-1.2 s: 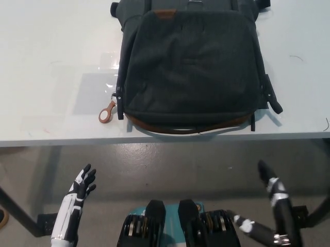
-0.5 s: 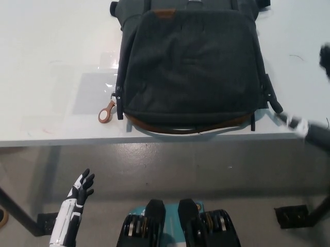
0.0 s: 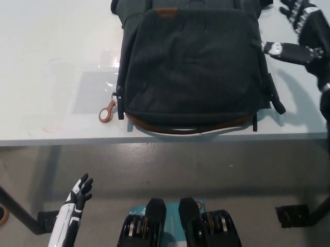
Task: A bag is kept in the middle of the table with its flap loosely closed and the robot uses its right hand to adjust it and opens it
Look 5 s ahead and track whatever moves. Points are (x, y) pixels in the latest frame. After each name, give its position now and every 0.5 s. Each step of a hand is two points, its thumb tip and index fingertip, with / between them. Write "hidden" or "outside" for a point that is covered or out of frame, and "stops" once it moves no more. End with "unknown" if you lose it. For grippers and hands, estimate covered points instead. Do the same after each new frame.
dark grey backpack with flap: (191, 62) (190, 62) (186, 63) (188, 62) (190, 63) (190, 67) (186, 82) (187, 96) (189, 102) stops
left robot hand: (91, 186)/(87, 174) (90, 188)/(86, 176) (89, 188)/(86, 174) (90, 190)/(88, 170) (91, 188)/(89, 169) (91, 186)/(90, 166) (92, 180)/(92, 161) (95, 168)/(96, 147) (98, 160)/(98, 136) (100, 155)/(98, 132) (101, 152)/(96, 127)
right robot hand: (253, 44)/(283, 1) (217, 49)/(239, 3) (212, 47)/(228, 8) (224, 34)/(238, 16) (231, 59)/(246, 42) (225, 97)/(238, 81) (200, 150)/(207, 127) (200, 207)/(201, 162) (214, 233)/(215, 175) (236, 214)/(257, 162) (252, 200)/(292, 159)

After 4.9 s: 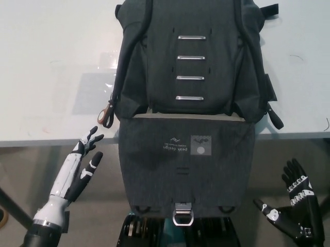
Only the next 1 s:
left robot hand: (101, 152)/(96, 127) (102, 152)/(96, 127) (108, 161)/(96, 135)
right robot hand: (254, 201)/(294, 159) (245, 197)/(283, 157) (242, 203)/(275, 158)

